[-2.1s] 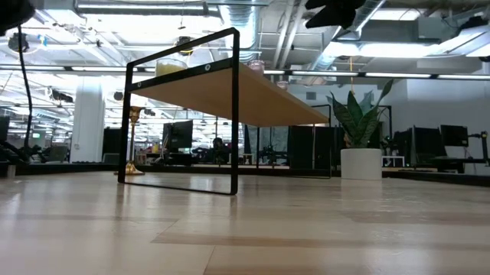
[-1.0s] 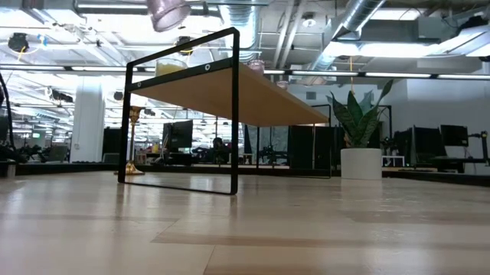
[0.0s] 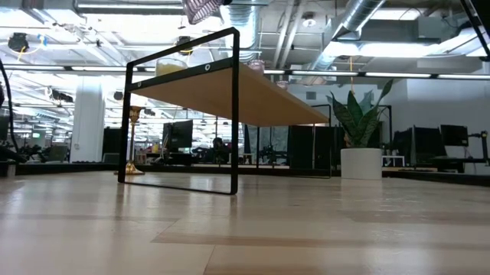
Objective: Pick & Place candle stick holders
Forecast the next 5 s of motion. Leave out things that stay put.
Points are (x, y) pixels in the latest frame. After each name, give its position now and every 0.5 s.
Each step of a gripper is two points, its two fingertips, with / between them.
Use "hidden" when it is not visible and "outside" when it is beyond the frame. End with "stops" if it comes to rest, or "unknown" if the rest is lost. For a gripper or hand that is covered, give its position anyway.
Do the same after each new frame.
pink ribbed glass candle holder: (205, 2) (201, 3) (198, 4) (197, 8) (201, 16) (204, 24) (208, 27) (211, 31) (46, 121) (210, 161) (314, 166)
yellow candle in glass jar: (171, 72) (171, 72) (171, 72) (171, 72) (171, 72) (171, 72) (171, 72) (171, 72) (141, 137) (85, 161) (70, 163)
robot's right gripper: outside outside outside outside outside (197, 1)/(199, 6) outside/(219, 1) (208, 6)/(210, 12) (201, 18)/(201, 18) outside (302, 9)/(304, 12)

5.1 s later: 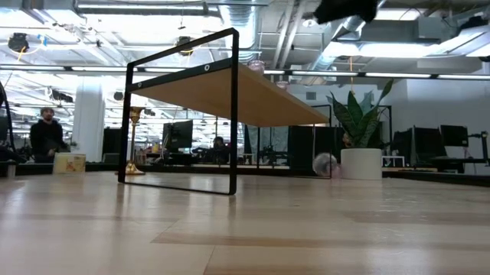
pink ribbed glass candle holder: (327, 166) (326, 166) (325, 166) (325, 166) (324, 166) (319, 166) (315, 166) (319, 166) (324, 166) stops
robot's left gripper: outside outside outside outside outside (169, 10)/outside (169, 10)/outside (169, 9)/outside (170, 8)/outside (173, 2)/outside outside
robot's right gripper: (314, 16)/(316, 21) outside/(346, 11) (348, 10)/(357, 19) (335, 22)/(349, 26) (304, 58)/(316, 61) (309, 102)/(320, 103) (324, 55)/(334, 58) (359, 15)/(371, 23) (433, 4)/(449, 25) outside outside

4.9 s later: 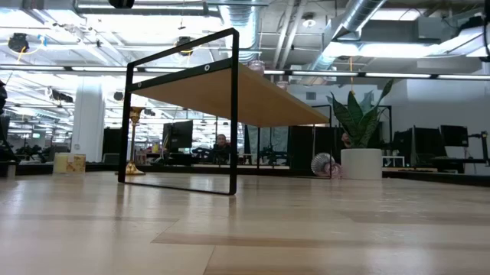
tall gold candlestick: hidden hidden hidden hidden hidden (381, 104) (375, 103) (376, 103) (378, 104) (361, 89) (340, 70)
robot's right gripper: outside outside outside outside outside/(459, 37) (380, 36)/(394, 57) (358, 49)/(374, 67) (392, 57)/(405, 75) (378, 44)/(388, 64) (351, 52)/(354, 56) (326, 5)/(326, 5)

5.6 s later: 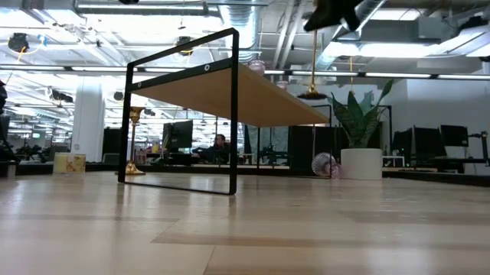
tall gold candlestick: (315, 47) (308, 63) (302, 66) stops
robot's right gripper: (305, 28)/(305, 28) (295, 47)/(295, 47) (289, 52)/(289, 52) (294, 54)/(296, 56) (305, 24)/(315, 36) (367, 76)/(383, 89) (370, 115)/(381, 118) (375, 139)/(381, 139) (378, 149)/(383, 148) (398, 137)/(403, 136) (356, 52)/(360, 54)

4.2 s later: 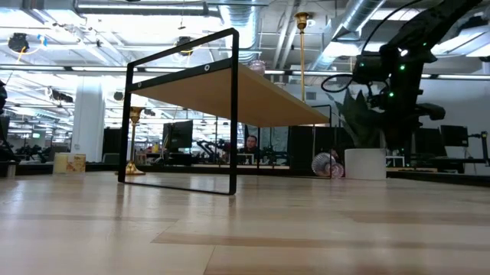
snake plant in white pot: (364, 135) (365, 134) (365, 134) (366, 134) (366, 134) (369, 134) (377, 133) stops
robot's right gripper: (388, 149)/(394, 148) (383, 103)/(389, 105) (336, 53)/(339, 55) (310, 96)/(321, 99) (313, 126)/(326, 128) (318, 139)/(333, 142) (321, 145)/(337, 150) (325, 155)/(342, 160) (322, 165)/(340, 171) (326, 170)/(332, 172) (327, 169)/(332, 171)

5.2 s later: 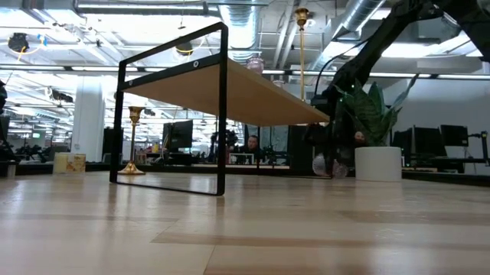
pink ribbed glass candle holder: (329, 166) (338, 166) (338, 166) (339, 152) (341, 134) (346, 83) (354, 44) (383, 13) (469, 53) (475, 99) (481, 144)
robot's right gripper: (327, 172)/(337, 175) (340, 182)/(348, 183) (338, 177)/(346, 179) (336, 165)/(343, 166) (340, 140)/(347, 141) (342, 93)/(348, 96) (349, 51)/(355, 56) (388, 15)/(392, 25) outside outside outside

